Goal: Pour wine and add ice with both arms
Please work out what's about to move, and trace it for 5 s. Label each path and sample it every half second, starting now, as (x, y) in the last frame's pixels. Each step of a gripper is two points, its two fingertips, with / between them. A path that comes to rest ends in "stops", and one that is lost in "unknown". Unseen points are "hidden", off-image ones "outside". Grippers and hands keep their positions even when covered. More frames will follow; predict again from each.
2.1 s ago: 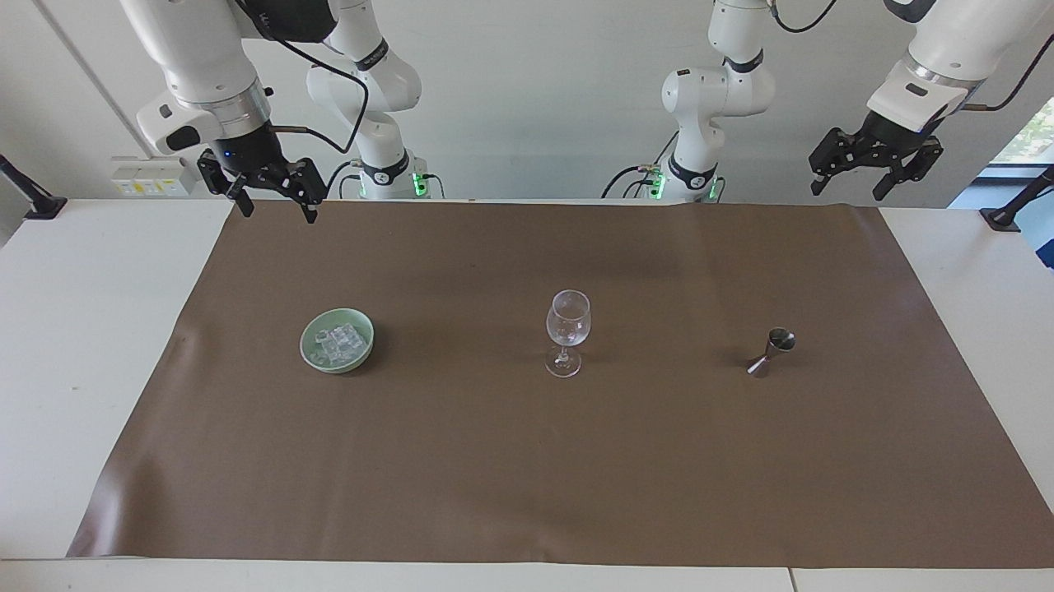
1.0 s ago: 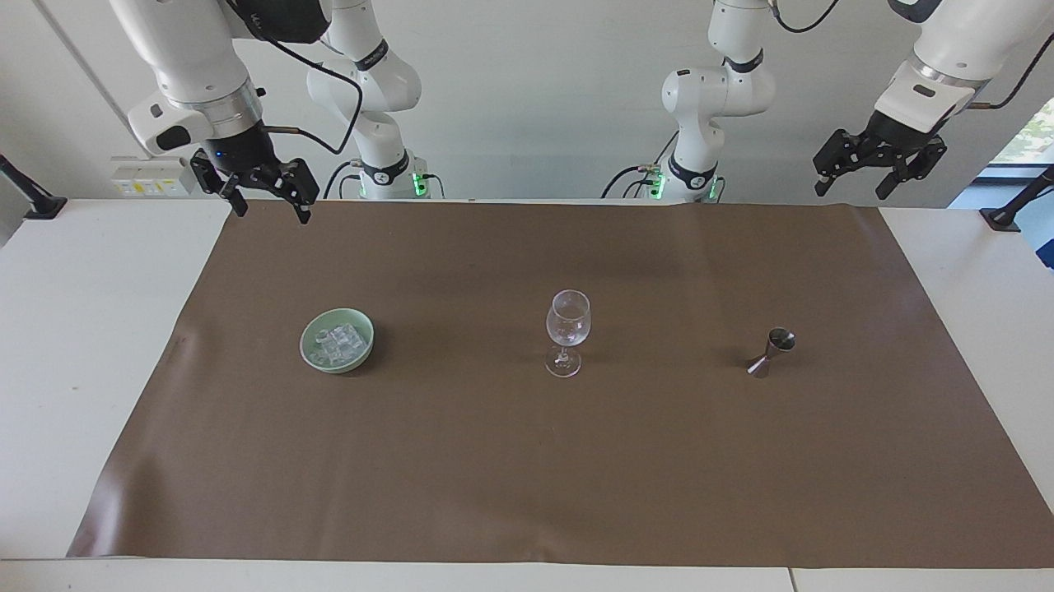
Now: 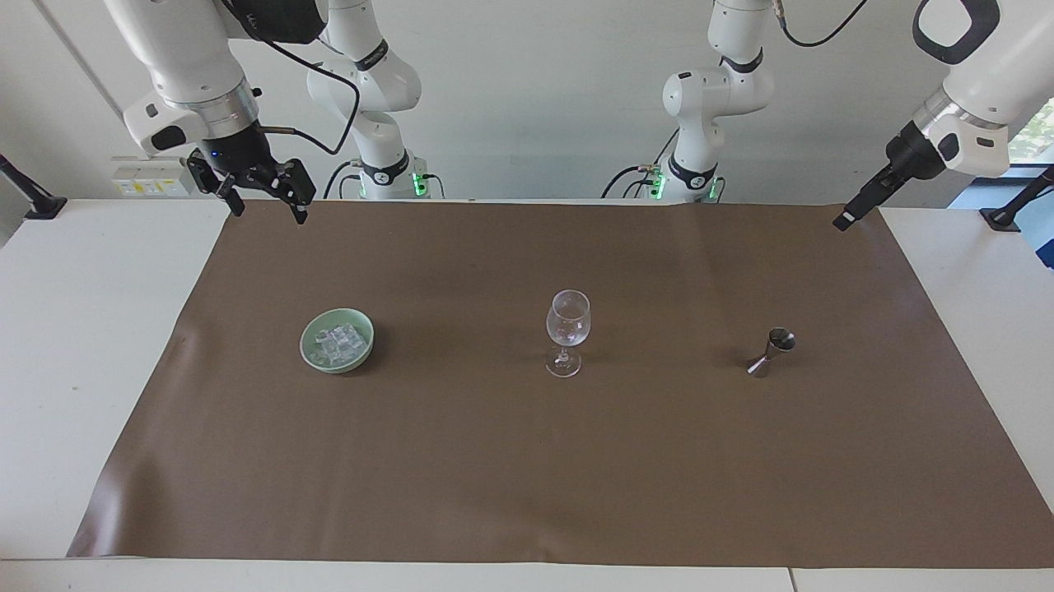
robot's left gripper: (842, 226)/(866, 204) (839, 251)/(854, 225) (858, 260)/(854, 229) (856, 289)/(842, 253) (864, 332)/(841, 295) (862, 357)/(830, 320) (839, 371)/(805, 334) (833, 378)/(798, 342) (805, 385)/(772, 349) (808, 381)/(773, 346) (811, 374)/(775, 340)

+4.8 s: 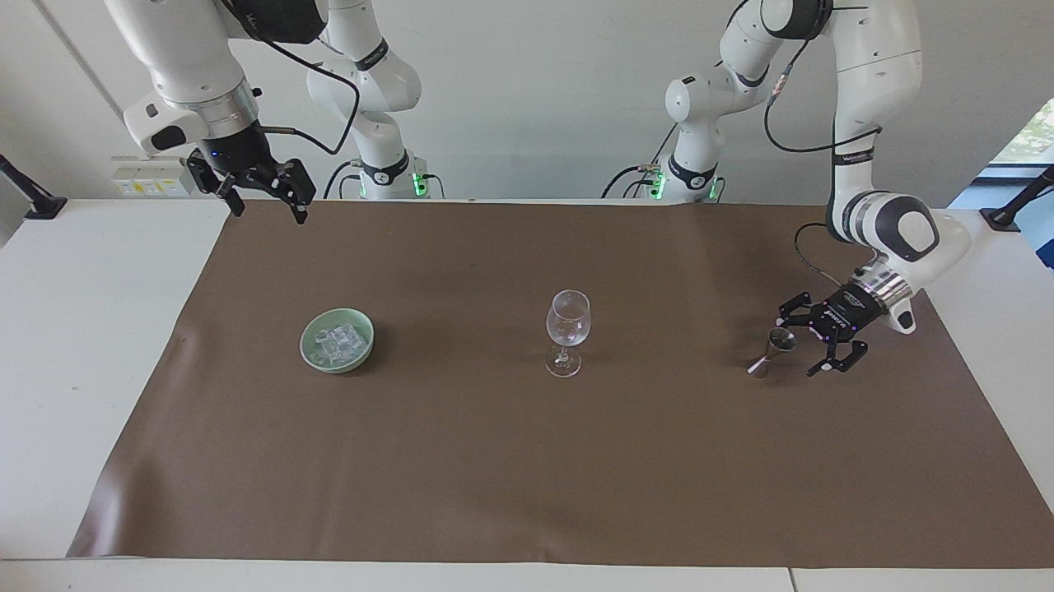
robot's left gripper: (810, 374)/(775, 340) (819, 378)/(781, 345) (804, 379)/(768, 347) (788, 379)/(755, 346) (779, 376)/(752, 349) (774, 374)/(754, 353) (772, 374)/(754, 355) (772, 372)/(756, 355) (772, 367)/(762, 357) stops

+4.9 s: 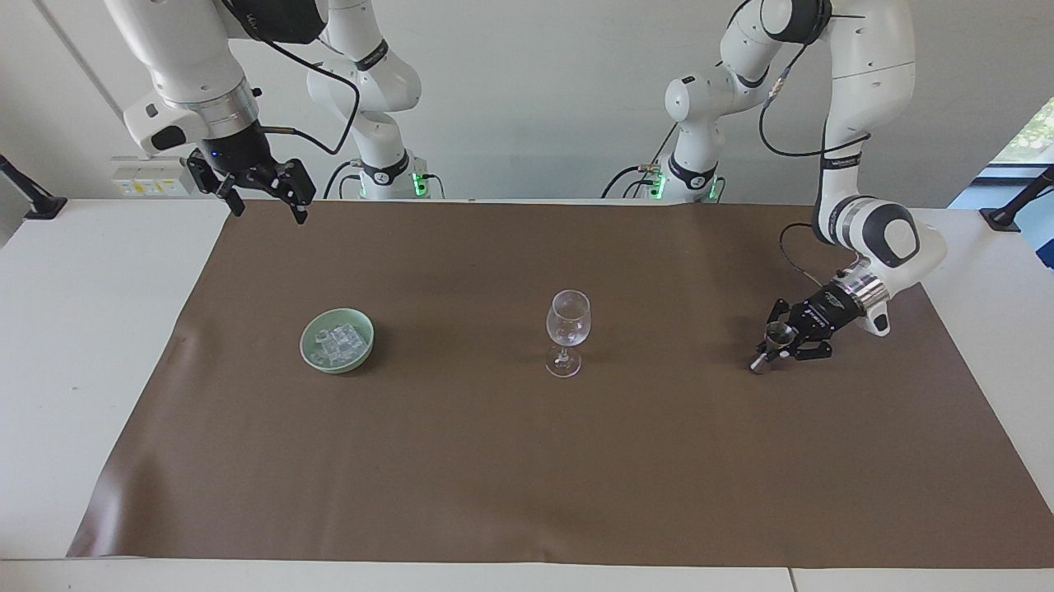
metal jigger: (771, 347) (775, 342) (722, 336) (675, 316) (640, 298) (632, 289) (630, 292) (622, 296) stops
robot's left gripper: (770, 361)/(762, 353) (774, 360)/(766, 351) (723, 352)/(716, 342) (651, 342)/(645, 332) (638, 312)/(632, 303) (631, 307)/(626, 298) (635, 313)/(629, 303) (621, 314)/(615, 305) stops

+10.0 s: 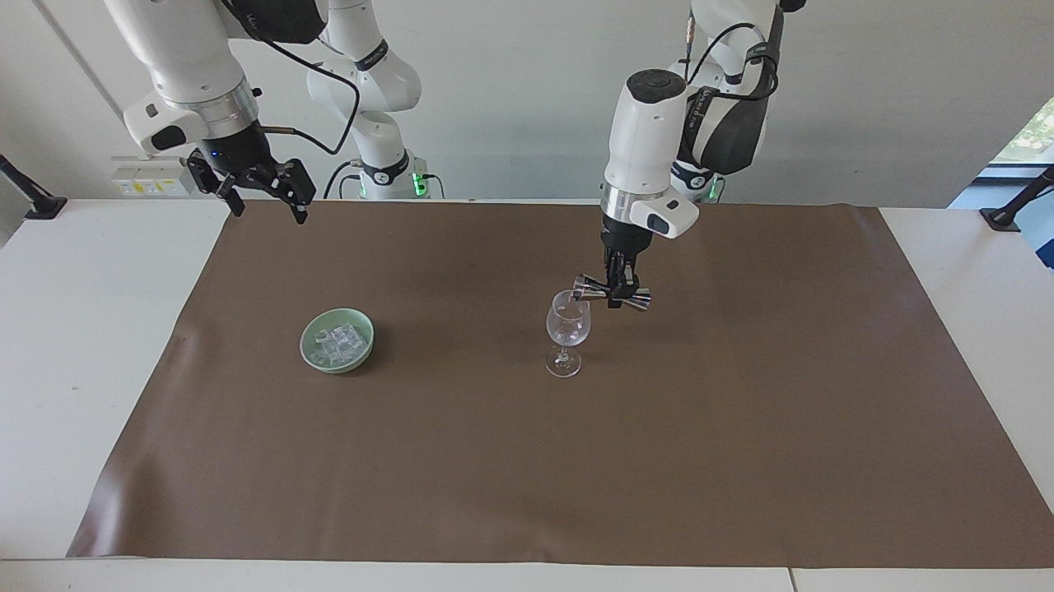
metal jigger: (611, 293) (612, 291) (611, 289) (611, 291) (613, 291) (607, 288) (605, 288) (604, 289) (610, 290) (637, 283) (677, 272)
robot's left gripper: (615, 307)/(613, 299) (616, 304)/(614, 296) (616, 302)/(614, 294) (616, 305)/(614, 297) (618, 304)/(617, 296) (612, 302)/(611, 295) (608, 303)/(608, 295) (608, 303)/(608, 295) (611, 304)/(610, 296) (635, 294)/(632, 286) (682, 287)/(678, 277)

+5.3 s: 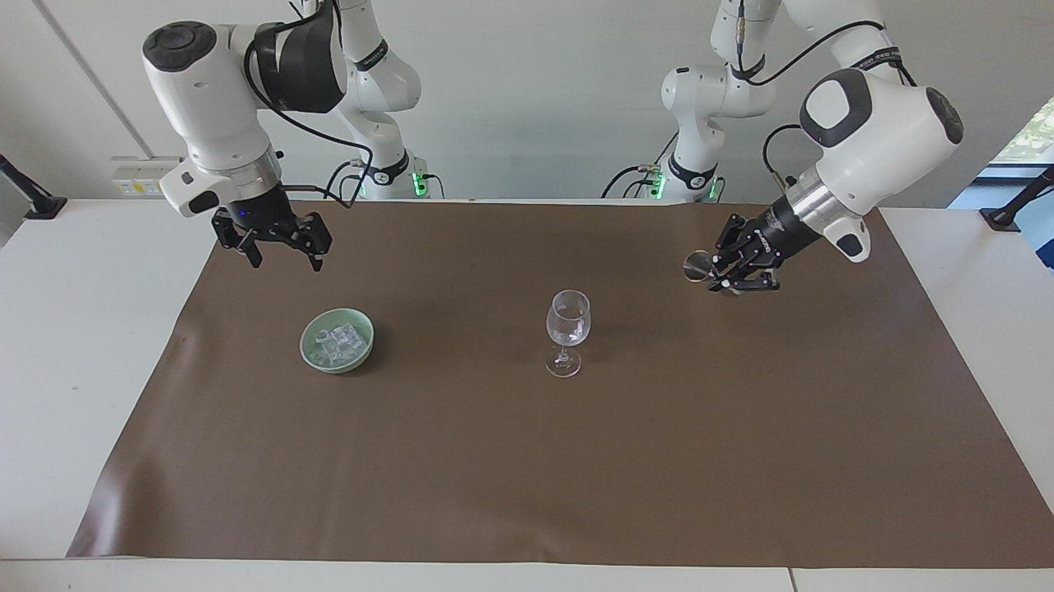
metal jigger: (708, 273) (737, 279) (744, 289) (764, 303) (780, 314) (783, 327) (767, 333) (755, 329) stops
clear ice cube: (338, 335) (338, 335) (338, 335) (338, 335) (338, 335) (338, 335) (338, 335) (336, 335) (334, 329) (376, 316) (443, 307)
robot's left gripper: (715, 289)/(711, 279) (735, 294)/(731, 284) (740, 306)/(736, 297) (761, 320)/(754, 311) (778, 333)/(771, 324) (787, 343)/(778, 334) (769, 350)/(760, 342) (750, 342)/(743, 335) (754, 344)/(743, 333) (770, 348)/(740, 317) (795, 329)/(778, 298)
robot's right gripper: (260, 264)/(316, 267) (282, 318)/(333, 319) (283, 345)/(331, 345) (291, 350)/(339, 349) (303, 344)/(351, 342) (311, 342)/(357, 339) (324, 339)/(350, 337) (330, 338)/(345, 337) (325, 331)/(341, 330) (359, 315)/(375, 315) (466, 300)/(482, 301)

